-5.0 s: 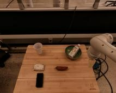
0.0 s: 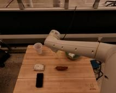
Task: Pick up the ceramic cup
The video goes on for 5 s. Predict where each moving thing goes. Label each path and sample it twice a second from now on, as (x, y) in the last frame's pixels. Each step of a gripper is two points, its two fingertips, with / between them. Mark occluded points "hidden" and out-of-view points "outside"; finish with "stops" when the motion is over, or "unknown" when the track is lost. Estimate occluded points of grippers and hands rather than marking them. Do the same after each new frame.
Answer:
robot's right gripper: (59, 57)/(52, 47) (57, 57)/(49, 48) (56, 57)/(48, 49) (54, 58)/(46, 50) (53, 58)/(44, 51) (51, 58)/(43, 51) (51, 57)/(42, 51) (47, 54)/(37, 48) (46, 51)/(36, 46) (47, 50)/(38, 46) (47, 52)/(38, 48)

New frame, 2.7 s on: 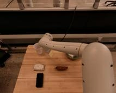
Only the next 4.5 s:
robot's right gripper: (51, 58)/(42, 51) (49, 56)/(40, 50) (46, 53)/(36, 47) (47, 50)/(37, 45) (47, 51)/(38, 47) (48, 52)/(38, 48) (48, 53)/(39, 49) (48, 54)/(39, 50) (45, 53)/(41, 51) (44, 52)/(43, 51)

